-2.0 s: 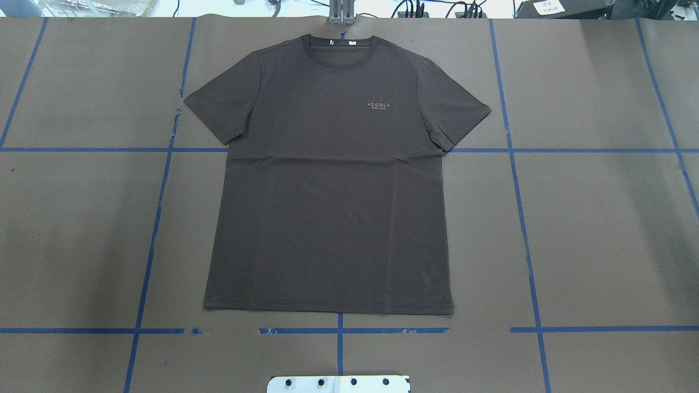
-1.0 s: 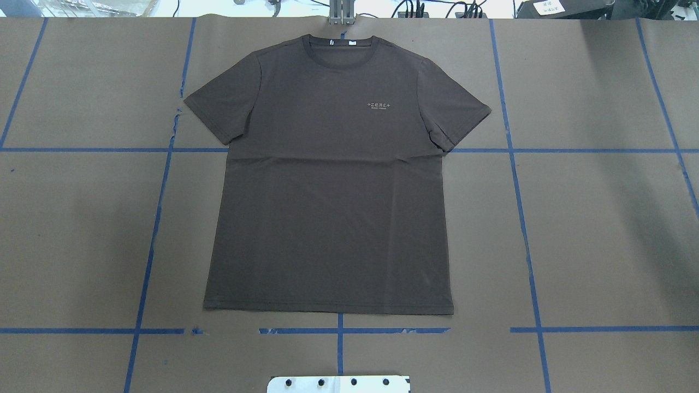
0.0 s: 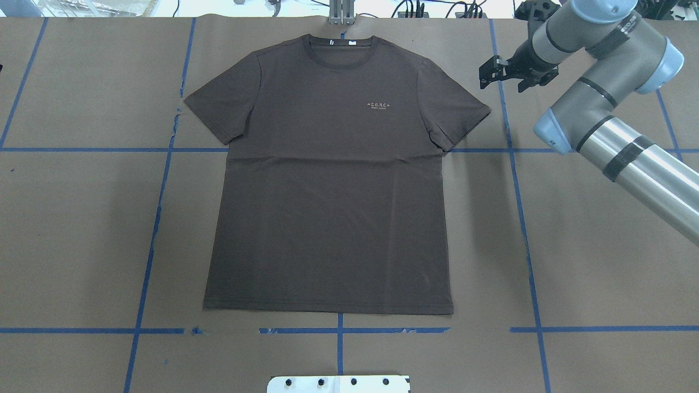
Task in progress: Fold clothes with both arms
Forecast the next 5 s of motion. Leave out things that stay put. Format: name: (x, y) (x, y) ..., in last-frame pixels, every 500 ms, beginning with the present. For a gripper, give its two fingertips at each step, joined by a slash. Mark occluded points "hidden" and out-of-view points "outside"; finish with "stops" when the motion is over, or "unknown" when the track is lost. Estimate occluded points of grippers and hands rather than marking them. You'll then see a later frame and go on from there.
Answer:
robot's left gripper: outside outside outside/(1, 67) outside/(1, 67) outside/(1, 66) outside/(2, 65) outside/(2, 65) outside/(2, 65) outside/(5, 61) (32, 45)/(71, 50) (127, 72)/(165, 71)
robot's right gripper: (485, 86)/(520, 88) (468, 96)/(502, 98) (467, 106)/(501, 107) (470, 111)/(495, 112) (474, 111)/(482, 111) (465, 101)/(465, 101) (420, 78)/(421, 78) (374, 75)/(375, 75) (370, 76)/(376, 75) (404, 81)/(437, 83) (475, 87)/(513, 95)

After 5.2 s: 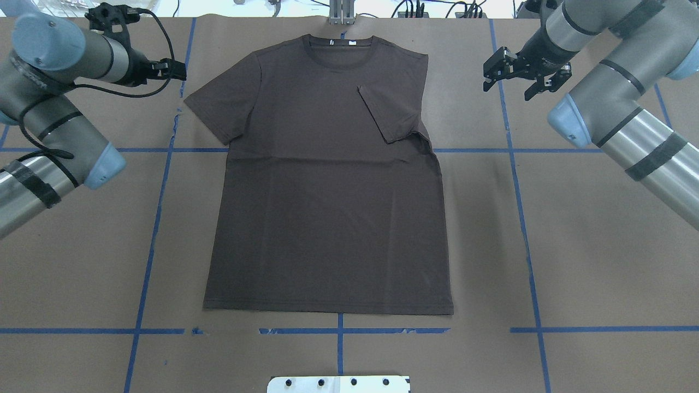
robot's left gripper: (148, 80)/(184, 77) (169, 87)/(203, 83) (175, 92)/(208, 88) (178, 94)/(210, 91) (185, 94)/(206, 92) (190, 94)/(202, 92) (197, 93)/(197, 93) (192, 94)/(198, 94) (170, 97)/(204, 94) stops

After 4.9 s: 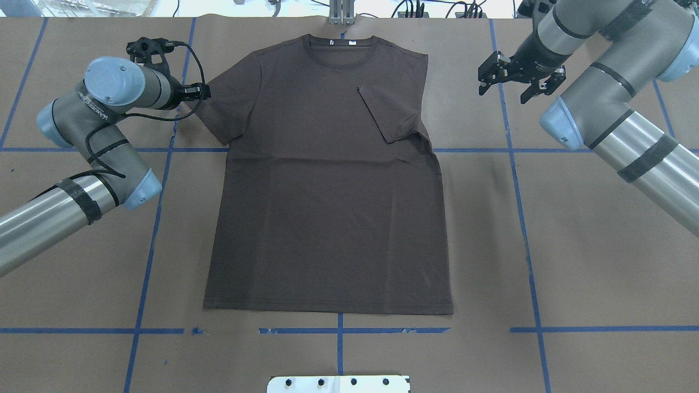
robot's left gripper: (173, 100)/(205, 96) (181, 100)/(202, 97) (188, 100)/(199, 99) (195, 99)/(196, 99) (209, 89)/(210, 89) (273, 87)/(274, 86) (300, 96)/(301, 96) (302, 102)/(322, 96) (274, 129)/(312, 119) (253, 159)/(295, 153) (271, 176)/(314, 172)
robot's right gripper: (481, 93)/(519, 101) (482, 94)/(520, 101) (483, 95)/(521, 102) (484, 95)/(522, 102) (485, 95)/(523, 102) (485, 94)/(523, 101) (487, 95)/(525, 103) (487, 95)/(525, 102) (499, 121)/(538, 129) (494, 162)/(535, 172) (457, 215)/(499, 224)

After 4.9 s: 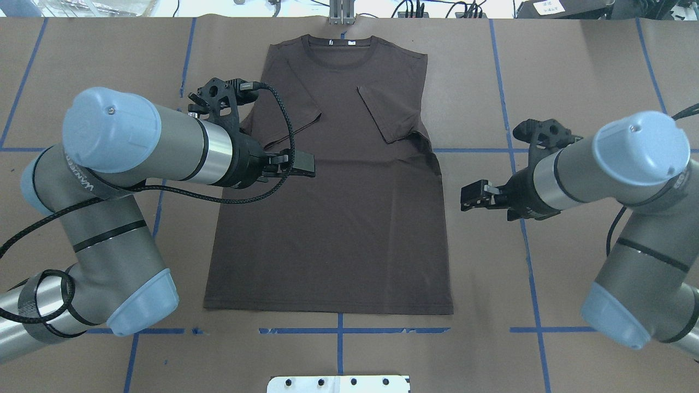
robot's left gripper: (268, 174)/(312, 170) (276, 166)/(319, 165) (270, 158)/(314, 157) (260, 159)/(303, 159) (247, 176)/(288, 176) (245, 204)/(285, 204) (232, 210)/(271, 210) (232, 207)/(271, 207) (232, 205)/(272, 205) (231, 205)/(271, 205) (214, 212)/(254, 212)
robot's right gripper: (465, 204)/(507, 213) (440, 239)/(483, 247) (427, 262)/(471, 267) (428, 263)/(472, 268) (428, 265)/(472, 271) (424, 278)/(467, 284) (428, 285)/(470, 293) (429, 295)/(471, 302) (432, 300)/(464, 305) (447, 302)/(448, 303) (445, 300)/(446, 300)

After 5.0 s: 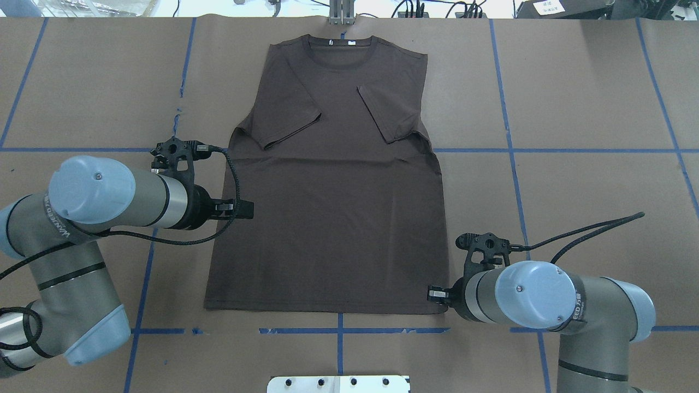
dark brown t-shirt: (334, 182) (334, 182) (334, 182) (334, 182) (334, 182) (334, 182) (334, 182) (334, 183) (332, 184) (335, 187) (344, 218)
robot's left gripper: (210, 214)/(250, 214) (166, 237)/(207, 232) (178, 279)/(218, 263) (185, 294)/(224, 276) (195, 304)/(233, 287) (196, 308)/(233, 291) (199, 305)/(229, 291) (205, 303)/(224, 294) (214, 299)/(216, 298) (216, 300)/(218, 299) (220, 328)/(222, 327)
robot's right gripper: (445, 300)/(446, 300) (439, 299)/(440, 299) (436, 299)/(437, 299) (436, 299)/(437, 299) (436, 297)/(437, 298) (436, 296)/(437, 296) (437, 295)/(438, 296) (437, 296)/(438, 296) (438, 295)/(439, 295) (446, 291)/(447, 291) (477, 320)/(478, 320)

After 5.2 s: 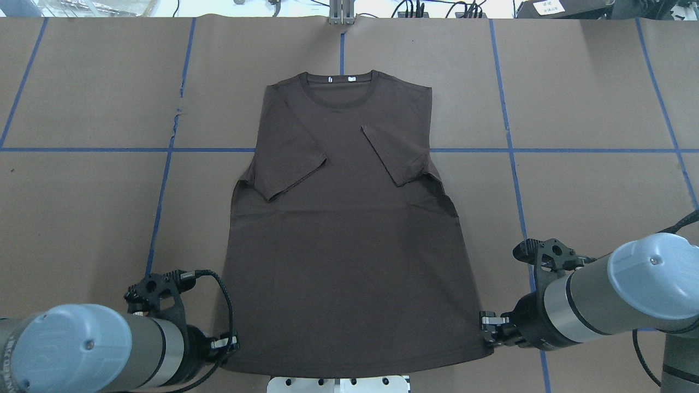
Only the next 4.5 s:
dark brown t-shirt: (347, 234) (350, 256) (348, 212) (345, 189) (343, 177) (344, 173) stops
robot's left gripper: (222, 354)/(224, 353) (223, 381)/(225, 380) (217, 289)/(219, 289) (222, 203)/(223, 203) (223, 141)/(224, 141) (237, 127)/(238, 127) (235, 120)/(237, 119) (238, 117)/(239, 117) (242, 114)/(244, 114) (239, 108)/(264, 101)
robot's right gripper: (486, 340)/(487, 341) (489, 340)/(491, 340) (483, 244)/(484, 244) (472, 168)/(473, 169) (463, 131)/(464, 132) (451, 112)/(452, 112) (448, 106)/(449, 106) (449, 103)/(450, 104) (446, 102)/(447, 103) (437, 98)/(459, 108)

